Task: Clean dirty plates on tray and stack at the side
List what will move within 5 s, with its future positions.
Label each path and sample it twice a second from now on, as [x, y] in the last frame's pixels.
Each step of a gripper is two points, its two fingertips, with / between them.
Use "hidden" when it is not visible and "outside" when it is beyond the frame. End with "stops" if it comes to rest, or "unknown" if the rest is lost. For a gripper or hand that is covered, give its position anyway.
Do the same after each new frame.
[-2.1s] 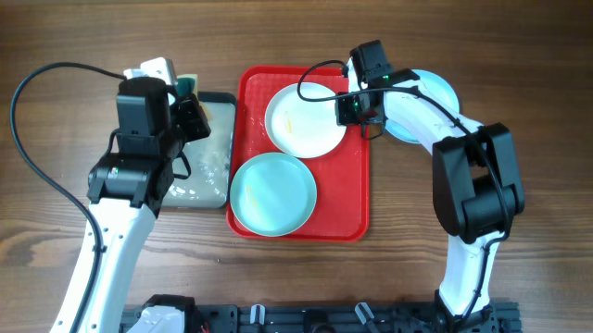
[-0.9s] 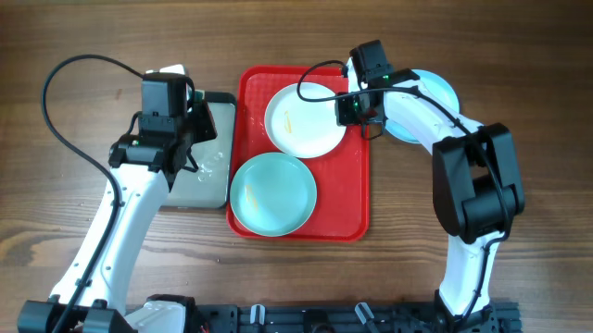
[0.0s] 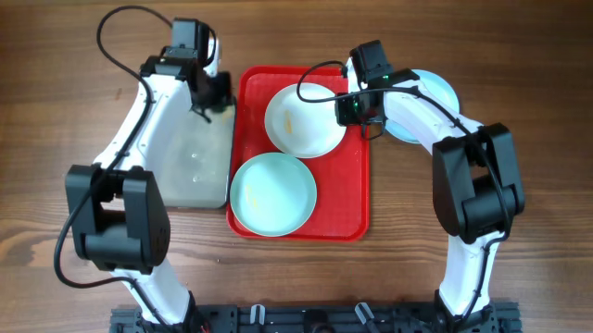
green and yellow sponge: [219, 104] [247, 110] [276, 117] [301, 120] [301, 117] [291, 117] [313, 121] [299, 123] [296, 126] [266, 121] [227, 121]
robot's left gripper: [220, 97]/[220, 97] [284, 97]/[284, 97] [288, 119]/[288, 119] [307, 114]/[307, 114] [295, 97]/[295, 97] [286, 117]/[286, 117] [321, 120]/[321, 120] [291, 108]/[291, 108] [288, 123]/[288, 123] [304, 116]/[304, 116] [213, 122]/[213, 122]

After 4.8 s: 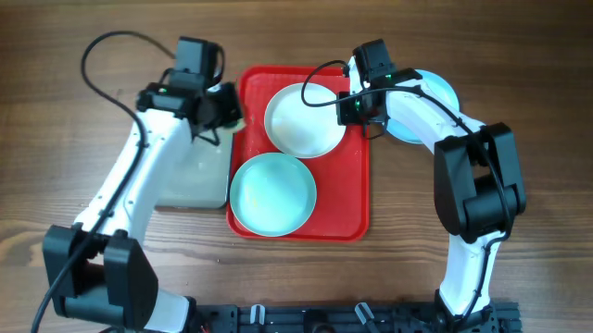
white plate: [305, 120] [305, 120] [305, 120] [295, 113] [249, 93] [204, 72] [168, 56] [178, 60] [231, 67] [284, 75] [334, 84]
green and yellow sponge: [232, 114] [219, 133] [209, 147] [208, 145] [198, 149] [189, 154] [182, 157] [182, 155] stops
robot's left gripper: [232, 107]/[232, 107] [202, 142]/[203, 142] [203, 142]/[204, 142] [199, 135]/[199, 135] [174, 136]/[174, 136] [176, 150]/[176, 150] [175, 150]/[175, 150] [175, 147]/[175, 147] [175, 149]/[175, 149] [174, 149]/[175, 149] [174, 143]/[174, 143]
robot's right gripper: [342, 116]/[342, 116] [342, 116]/[342, 116] [342, 116]/[342, 116] [341, 97]/[342, 97] [272, 67]/[272, 67] [219, 24]/[219, 24] [186, 41]/[186, 40] [187, 43]/[187, 43] [201, 73]/[201, 73] [245, 94]/[246, 94] [458, 65]/[458, 65]

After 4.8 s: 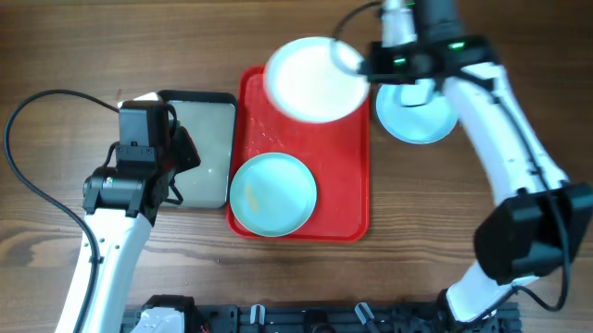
white plate: [316, 80] [362, 91] [408, 103] [418, 105] stops
mint green plate: [273, 194] [273, 194] [273, 194] [273, 194] [273, 194] [282, 176] [292, 153] [298, 140] [298, 140] [298, 141] [297, 149]
green and yellow sponge: [182, 153] [187, 150] [192, 147] [193, 146] [193, 146] [193, 146] [193, 146] [201, 142] [222, 130] [268, 130] [271, 134]
robot's left gripper: [174, 143]/[174, 143] [179, 144]/[180, 144] [188, 142]/[188, 142] [188, 143]/[188, 143] [188, 144]/[188, 144] [188, 144]/[188, 144] [188, 144]/[188, 144] [188, 138]/[188, 138] [192, 131]/[192, 131] [266, 128]/[267, 128] [270, 134]/[270, 134]
robot's right gripper: [360, 66]/[360, 66] [476, 95]/[477, 96] [450, 107]/[469, 117] [330, 140]/[350, 137] [299, 174]/[313, 166] [307, 177]/[308, 177] [337, 132]/[338, 132] [331, 133]/[343, 131] [345, 109]/[365, 107] [336, 143]/[345, 142] [338, 145]/[338, 145]

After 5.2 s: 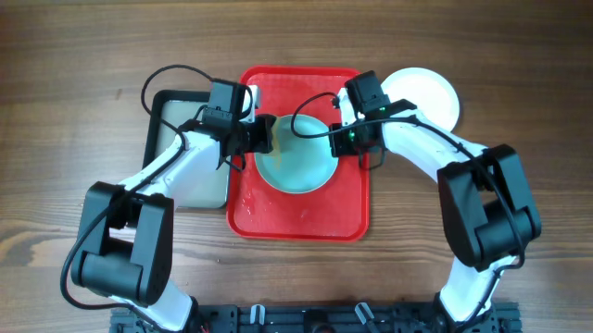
mint green plate: [296, 154] [297, 152] [298, 150] [299, 149] [297, 150] [296, 151] [296, 150] [306, 148] [320, 147] stops
green and yellow sponge: [271, 137] [281, 142] [290, 148] [299, 154] [292, 157] [289, 151] [283, 149] [283, 153] [289, 150] [281, 149] [299, 154]
robot's left gripper: [270, 135]/[270, 135] [268, 153]/[268, 153] [272, 157]/[272, 157] [300, 151]/[300, 151] [292, 156]/[292, 156] [289, 157]/[290, 157] [272, 148]/[272, 148] [287, 145]/[287, 145] [287, 140]/[287, 140] [276, 138]/[276, 138] [302, 151]/[302, 151]
robot's right gripper: [333, 147]/[334, 147] [328, 150]/[329, 150] [328, 149]/[330, 149] [332, 148]/[334, 148] [319, 138]/[334, 136] [317, 140]/[324, 137] stops

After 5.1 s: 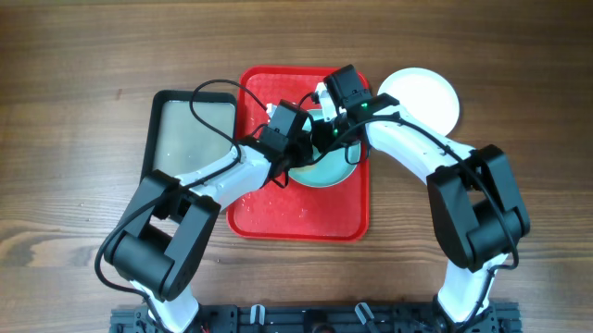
mint green plate: [320, 148] [319, 148] [318, 148] [318, 149] [318, 149] [313, 150] [308, 151] [303, 153] stops
green and yellow sponge: [303, 155] [302, 156] [301, 156] [300, 156] [299, 155] [294, 152] [288, 148] [284, 144] [291, 136] [260, 139] [205, 150]
robot's left gripper: [302, 151]/[302, 151] [302, 151]/[302, 151] [302, 151]/[302, 151] [298, 152]/[298, 152] [298, 153]/[298, 152] [295, 153]/[296, 153] [302, 163]/[302, 163] [278, 148]/[278, 148] [313, 169]/[313, 169] [237, 137]/[237, 137] [195, 149]/[195, 149]
robot's right gripper: [313, 141]/[325, 138] [326, 133]/[349, 127] [334, 141]/[338, 141] [354, 126]/[369, 125] [351, 136]/[361, 136] [351, 143]/[352, 143] [341, 145]/[341, 145] stops

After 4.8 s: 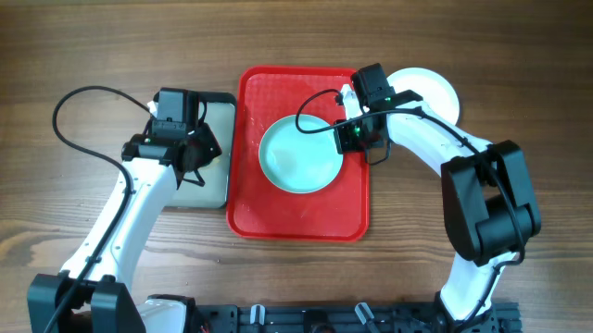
mint green plate: [301, 154] [301, 154] [300, 154] [299, 154] [298, 154] [297, 155] [295, 155] [295, 148] [280, 128] [220, 93] [184, 83]
green and yellow sponge: [207, 151] [202, 148] [198, 148] [195, 153] stops
robot's left gripper: [199, 148]/[199, 148] [192, 148]/[192, 148] [177, 140]/[177, 140] [183, 153]/[203, 149] [89, 137]/[126, 102] [90, 152]/[126, 115] stops
robot's right gripper: [338, 145]/[338, 145] [338, 145]/[338, 145] [337, 145]/[337, 145] [335, 145]/[335, 145] [332, 144]/[338, 144] [327, 146]/[335, 145] [332, 146]/[332, 146] [332, 146]/[332, 146] [328, 108]/[328, 108] [247, 74]/[247, 74] [195, 66]/[195, 66]

